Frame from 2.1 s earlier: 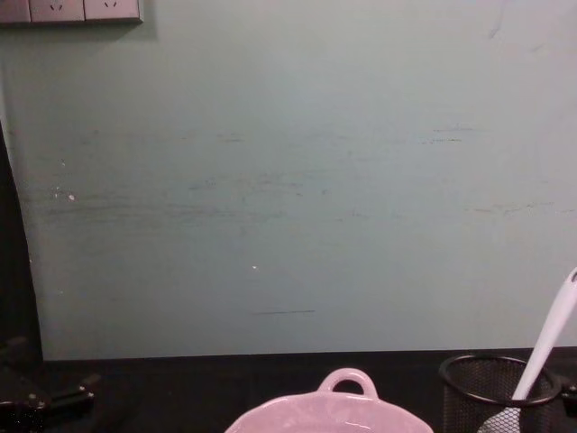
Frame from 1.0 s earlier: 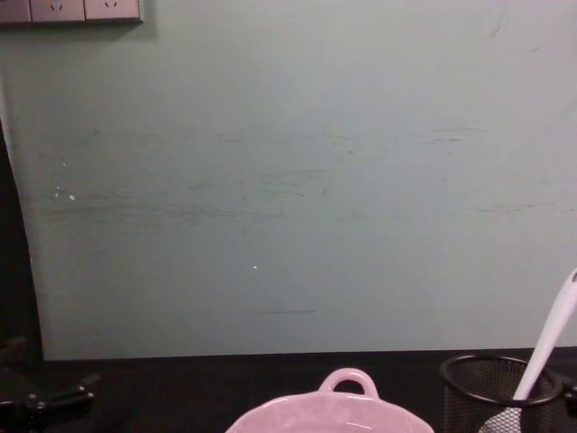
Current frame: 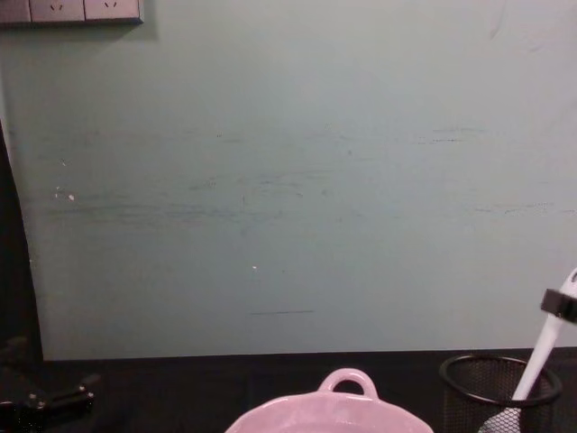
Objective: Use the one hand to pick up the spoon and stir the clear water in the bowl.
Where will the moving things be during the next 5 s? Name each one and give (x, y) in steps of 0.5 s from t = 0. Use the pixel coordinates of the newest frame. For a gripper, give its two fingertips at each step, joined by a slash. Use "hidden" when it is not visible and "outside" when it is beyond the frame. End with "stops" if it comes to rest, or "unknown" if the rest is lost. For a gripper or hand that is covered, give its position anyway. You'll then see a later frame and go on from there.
white silicone spatula spoon: (528, 378) (528, 378) (528, 378) (529, 371) (528, 329) (514, 262) (511, 246) (478, 239) (409, 253) (300, 353) (283, 384)
robot's right gripper: (551, 304)/outside (529, 275)/(575, 313) (536, 273)/(561, 296) (545, 280)/(552, 286) (532, 212)/(539, 215) (501, 141)/(508, 142) (492, 131)/(499, 132) (495, 129)/(502, 130) (377, 124)/(385, 124) (262, 243)/(269, 240) (243, 269)/(250, 267)

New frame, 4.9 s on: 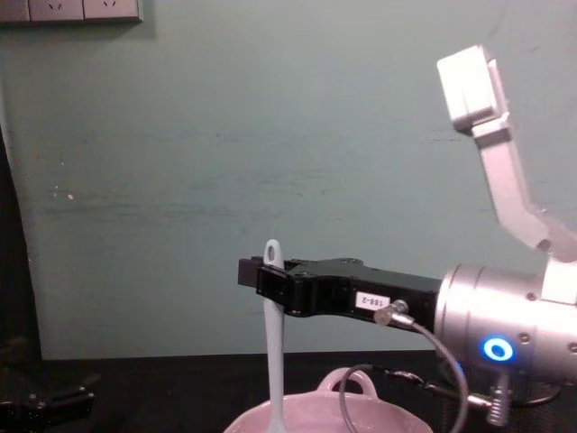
white silicone spatula spoon: (277, 386) (308, 375) (339, 363) (321, 362) (291, 365) (299, 367) (319, 383) (287, 381) (277, 375) (303, 376) (330, 377)
robot's right gripper: (246, 270)/(254, 268) (271, 256)/(278, 255) (323, 257)/(330, 255) (273, 278)/(280, 275) (232, 263)/(240, 261) (297, 250)/(304, 248) (325, 260)/(332, 258) (227, 272)/(235, 269) (267, 249)/(274, 248) (338, 251)/(346, 249) (300, 262)/(308, 260)

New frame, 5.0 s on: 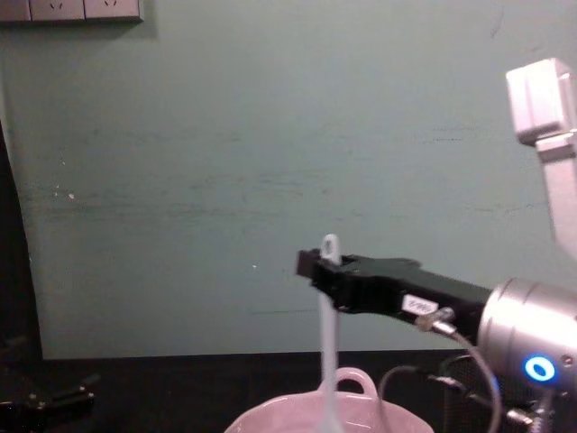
white silicone spatula spoon: (330, 377) (276, 371) (323, 353) (349, 362) (341, 360) (326, 354) (320, 361) (326, 387) (285, 380) (276, 381) (295, 392)
robot's right gripper: (300, 262)/(308, 260) (230, 262)/(238, 260) (291, 248)/(299, 247) (333, 252)/(341, 251) (247, 263)/(256, 261) (238, 257)/(246, 255) (324, 242)/(332, 241) (307, 269)/(315, 267) (222, 273)/(231, 270) (270, 258)/(278, 257) (320, 258)/(328, 255)

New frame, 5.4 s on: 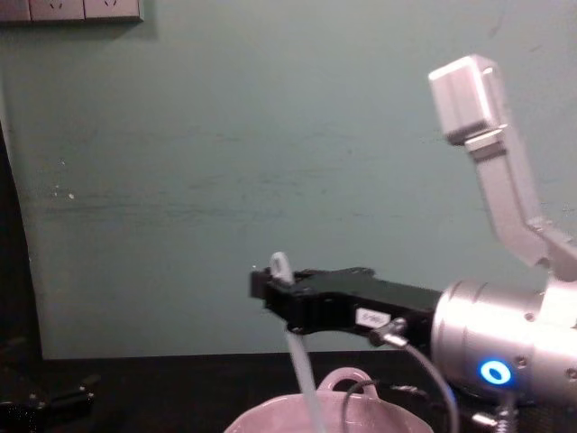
white silicone spatula spoon: (311, 401) (241, 377) (303, 359) (380, 329) (396, 255) (447, 214) (505, 263) (500, 340) (499, 360) (509, 374) (518, 379)
robot's right gripper: (256, 282)/(265, 279) (192, 266)/(202, 264) (268, 261)/(276, 260) (346, 214)/(354, 213) (350, 132)/(358, 132) (446, 72)/(455, 73) (489, 143)/(497, 143) (474, 235)/(481, 236) (491, 247)/(498, 249) (507, 263)/(517, 270) (524, 285)/(558, 303)

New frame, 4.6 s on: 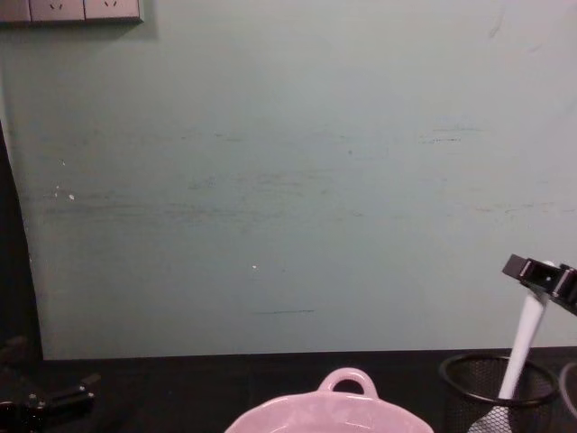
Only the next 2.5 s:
robot's right gripper: (513, 265)/(526, 273) (520, 299)/(560, 319) (541, 341)/outside outside (575, 388)/outside (575, 385)/outside

